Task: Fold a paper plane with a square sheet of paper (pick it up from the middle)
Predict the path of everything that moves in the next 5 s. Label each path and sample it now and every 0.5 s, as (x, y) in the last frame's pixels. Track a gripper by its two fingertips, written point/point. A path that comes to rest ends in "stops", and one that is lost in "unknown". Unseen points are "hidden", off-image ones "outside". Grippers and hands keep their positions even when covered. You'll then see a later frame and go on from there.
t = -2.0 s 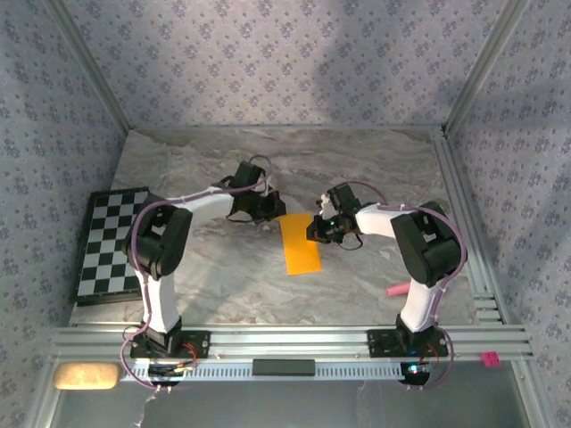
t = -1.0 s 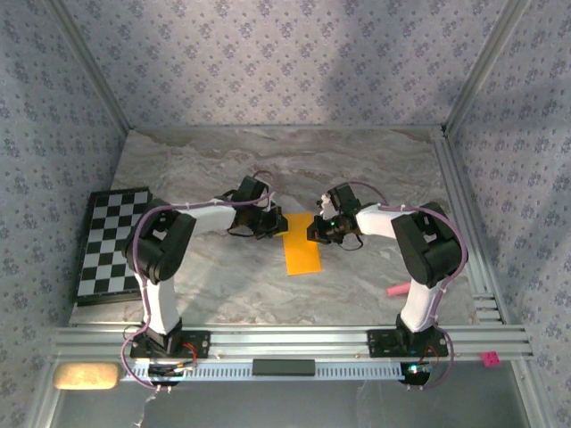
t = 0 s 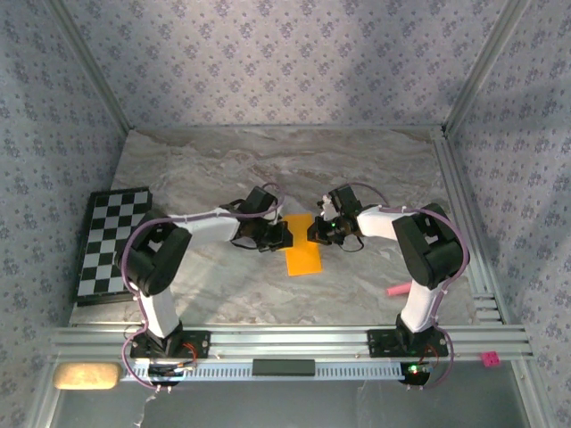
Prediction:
robot's left gripper: (292, 247)/(293, 246) (295, 270)/(296, 270) (290, 275)/(292, 275) (287, 225)/(290, 224) (290, 218)/(291, 218) (287, 225)/(288, 225) (288, 224)/(288, 224) (288, 224)/(288, 224) (288, 224)/(289, 224) (291, 224)/(292, 223) (294, 222)/(294, 222)
robot's right gripper: (309, 240)/(309, 241) (309, 240)/(309, 241) (309, 241)/(309, 241) (323, 225)/(327, 226) (325, 251)/(329, 253) (322, 259)/(330, 263) (318, 265)/(327, 270) (317, 270)/(325, 275) (313, 267)/(321, 272) (310, 257)/(317, 263) (311, 250)/(316, 255)

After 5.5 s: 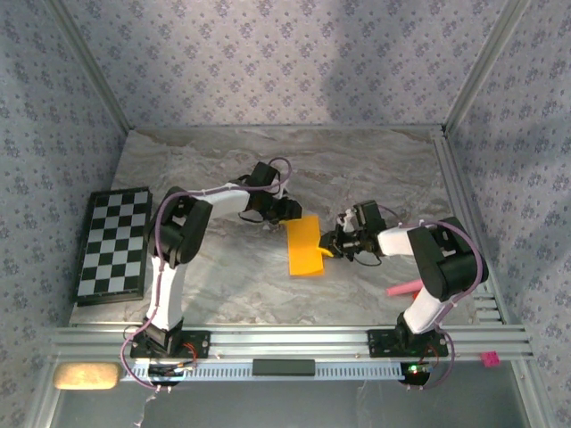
robot's left gripper: (292, 220)/(301, 218) (277, 213)/(292, 212) (286, 237)/(299, 239) (300, 250)/(314, 264) (305, 255)/(318, 271) (309, 258)/(314, 264) (311, 260)/(312, 261) (305, 253)/(305, 254) (314, 254)/(314, 254) stops
robot's right gripper: (316, 247)/(317, 248) (317, 241)/(318, 242) (314, 238)/(315, 239) (316, 241)/(316, 241) (317, 240)/(317, 241) (317, 240)/(318, 240) (319, 238)/(320, 240) (336, 232)/(339, 235) (340, 239)/(344, 241) (328, 254)/(329, 255) (320, 254)/(321, 254)

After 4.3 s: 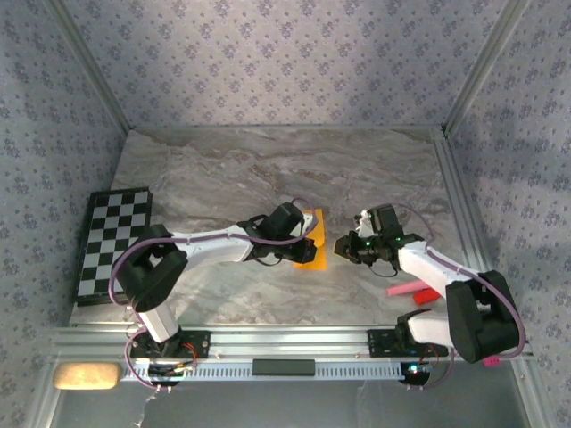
robot's left gripper: (314, 254)/(314, 255) (312, 254)/(313, 254) (311, 252)/(313, 253) (308, 249)/(311, 250) (310, 249)/(313, 250) (311, 249)/(311, 249) (311, 249)/(311, 249) (312, 247)/(313, 248) (311, 248)/(312, 248) (305, 247)/(305, 247) (302, 245)/(302, 245)
robot's right gripper: (333, 251)/(335, 252) (322, 254)/(323, 255) (317, 253)/(317, 253) (316, 253)/(317, 254) (316, 253)/(317, 253) (318, 256)/(319, 256) stops

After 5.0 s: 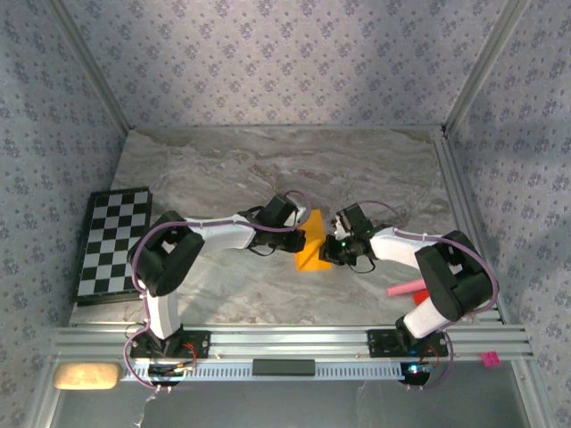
robot's right gripper: (320, 258)/(322, 259) (320, 258)/(322, 259) (320, 258)/(322, 259) (320, 258)/(322, 259) (320, 258)/(322, 259) (320, 258)/(322, 259) (320, 258)/(322, 259) (320, 258)/(322, 258) (314, 242)/(314, 242) (305, 241)/(305, 241) (310, 247)/(310, 247)

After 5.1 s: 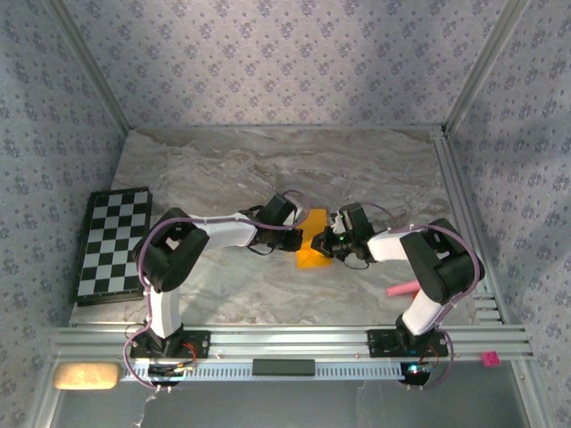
robot's left gripper: (299, 245)/(299, 245) (299, 245)/(299, 245) (299, 245)/(300, 245) (301, 244)/(301, 244) (301, 244)/(301, 244) (301, 244)/(301, 244) (300, 244)/(303, 244) (297, 234)/(301, 234) (318, 248)/(319, 248) (316, 254)/(317, 254) (314, 255)/(316, 255)
robot's right gripper: (310, 247)/(310, 247) (313, 237)/(313, 237) (321, 239)/(321, 239) (328, 236)/(328, 236) (339, 230)/(339, 231) (320, 236)/(320, 236) (321, 242)/(321, 242) stops

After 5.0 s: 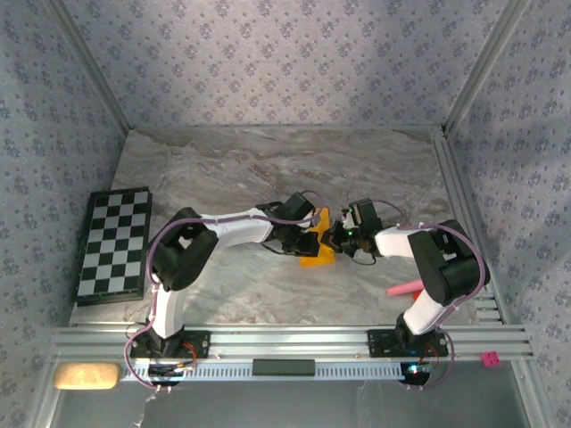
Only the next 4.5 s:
robot's left gripper: (314, 255)/(316, 255) (310, 259)/(311, 259) (309, 260)/(311, 260) (302, 266)/(304, 266) (297, 268)/(299, 268) (314, 251)/(316, 251) (310, 257)/(310, 257) stops
robot's right gripper: (321, 242)/(321, 242) (321, 242)/(322, 242) (321, 242)/(322, 242) (322, 242)/(322, 242) (322, 242)/(322, 242) (321, 242)/(322, 242) (323, 243)/(324, 244) (314, 246)/(314, 246) (320, 243)/(320, 243) (330, 232)/(331, 233)

